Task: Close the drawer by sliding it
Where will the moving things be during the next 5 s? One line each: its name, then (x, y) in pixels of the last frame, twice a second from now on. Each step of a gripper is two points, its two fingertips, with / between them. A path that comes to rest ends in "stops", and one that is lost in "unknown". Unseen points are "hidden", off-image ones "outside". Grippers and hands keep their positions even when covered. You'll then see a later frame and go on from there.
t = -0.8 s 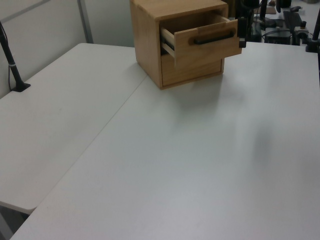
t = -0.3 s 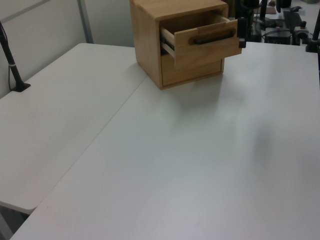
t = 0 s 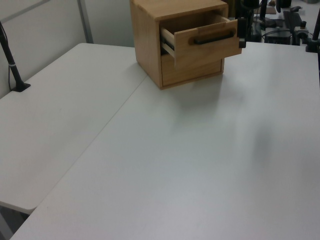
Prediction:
wooden drawer with black handle: (202, 39) (202, 39) (202, 39) (202, 39) (202, 39) (202, 39) (200, 38) (191, 32) (186, 28) stops
gripper: (247, 37)/(242, 48) (247, 37)/(242, 48) (246, 40)/(242, 48) (242, 49)/(242, 49) (228, 54)/(227, 54) (221, 58)/(220, 58) (216, 54)/(216, 54) (207, 46)/(206, 46) (195, 36)/(195, 36) (195, 36)/(194, 36) (197, 44)/(196, 44)

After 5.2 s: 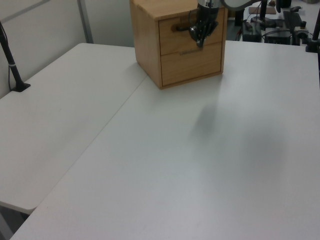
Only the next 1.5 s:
gripper: (200, 47)/(199, 47) (223, 49)/(223, 50) (244, 48)/(243, 50) (247, 41)/(241, 51)

